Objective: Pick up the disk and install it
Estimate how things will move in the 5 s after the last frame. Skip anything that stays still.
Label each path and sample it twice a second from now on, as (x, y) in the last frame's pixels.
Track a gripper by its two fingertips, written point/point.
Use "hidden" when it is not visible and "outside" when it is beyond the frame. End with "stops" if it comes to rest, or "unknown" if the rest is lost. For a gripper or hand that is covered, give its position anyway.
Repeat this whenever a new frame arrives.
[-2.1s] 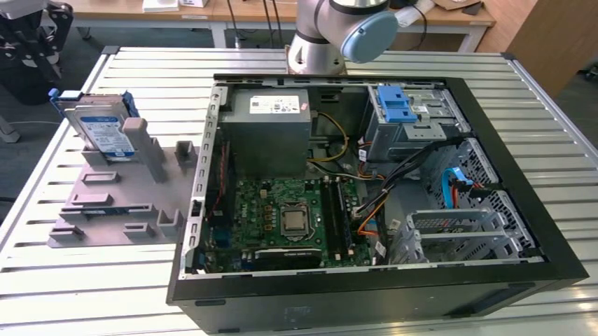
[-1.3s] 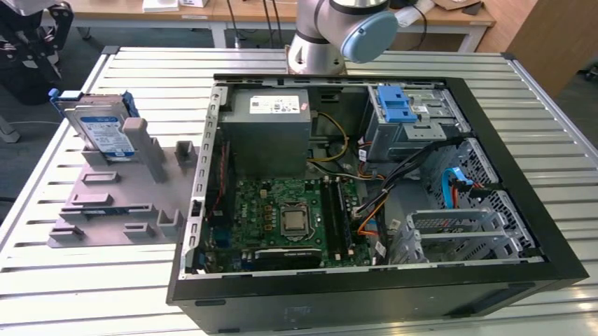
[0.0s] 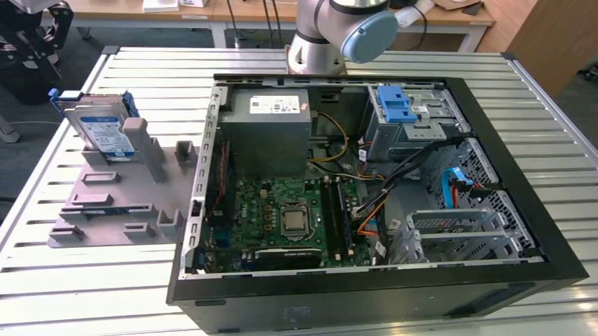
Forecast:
black two-finger gripper: (59, 86)/(58, 58) (59, 86)/(57, 59) (60, 86)/(57, 60) (61, 86)/(56, 62) (61, 86)/(55, 64) (62, 87)/(53, 65) (63, 88)/(53, 67) (64, 88)/(53, 68) stops

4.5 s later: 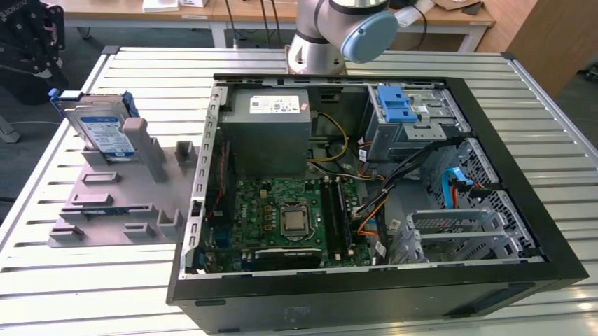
black two-finger gripper: (64, 91)/(54, 71) (64, 92)/(57, 72) (62, 94)/(61, 72) (59, 98)/(68, 74) (57, 101)/(73, 77) (60, 105)/(77, 81) (62, 107)/(78, 84) (64, 109)/(79, 86) (65, 111)/(80, 89) (68, 114)/(83, 92) (71, 117)/(85, 95)

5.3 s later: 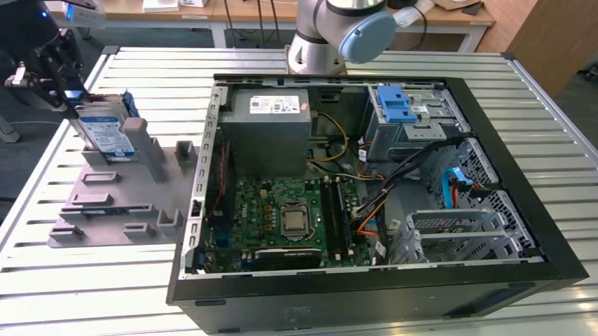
black two-finger gripper: (73, 119)/(87, 97) (74, 120)/(88, 99) (76, 122)/(89, 101) (77, 124)/(90, 102) (79, 125)/(91, 104) (79, 124)/(90, 105) (80, 124)/(89, 106) (80, 123)/(88, 107) stops

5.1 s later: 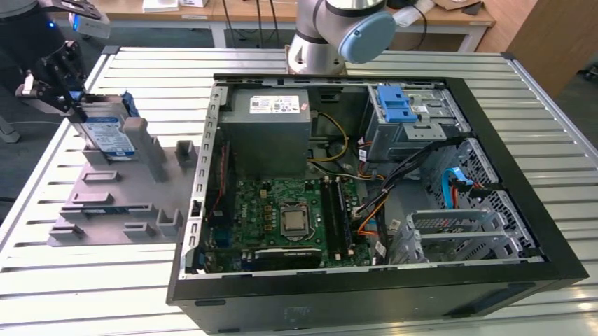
hard disk in blue caddy: (103, 125) (102, 124) (102, 122) (101, 121) (101, 119) (100, 119) (100, 118) (99, 117) (99, 115) stops
black two-finger gripper: (81, 121)/(86, 111) (81, 120)/(85, 110) (80, 119)/(84, 108) (79, 118)/(84, 107) (78, 117)/(83, 105) (78, 116)/(83, 105) (78, 115)/(82, 104) (77, 114)/(81, 103) (75, 112)/(80, 101) stops

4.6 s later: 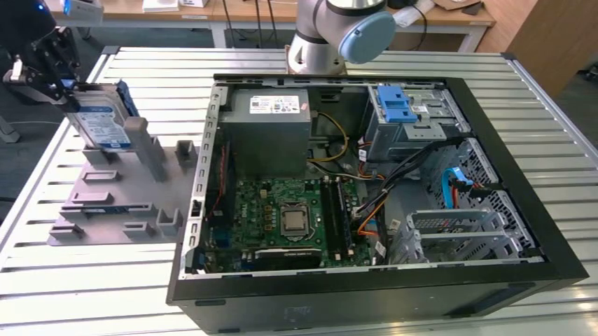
hard disk in blue caddy: (98, 114) (97, 112) (96, 110) (95, 108) (94, 107) (94, 105) (93, 103) (92, 101) (91, 99) (90, 97) (89, 95)
black two-finger gripper: (75, 111)/(79, 100) (73, 109)/(78, 97) (71, 106)/(76, 95) (70, 104)/(75, 93) (69, 102)/(73, 91) (68, 100)/(72, 89) (66, 98)/(71, 87) (64, 96)/(70, 84) (62, 93)/(68, 82) (61, 91)/(67, 79) (59, 88)/(65, 77)

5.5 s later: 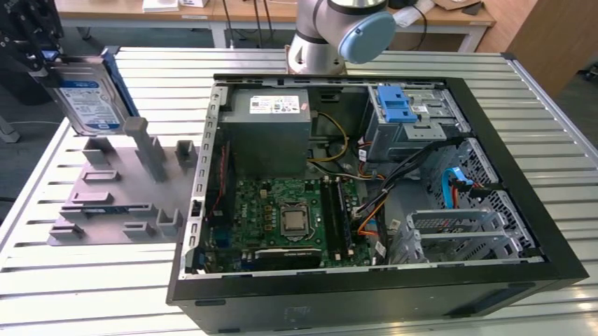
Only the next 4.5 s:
hard disk in blue caddy: (88, 92) (87, 90) (86, 88) (85, 86) (84, 84) (83, 82) (82, 80) (81, 78) stops
black two-finger gripper: (58, 86)/(64, 75) (57, 84)/(62, 73) (55, 82)/(61, 70) (53, 79)/(59, 68) (51, 77)/(57, 66) (49, 75)/(56, 63) (47, 72)/(54, 61) (46, 70)/(52, 58) (44, 67)/(51, 56) (43, 65)/(49, 53)

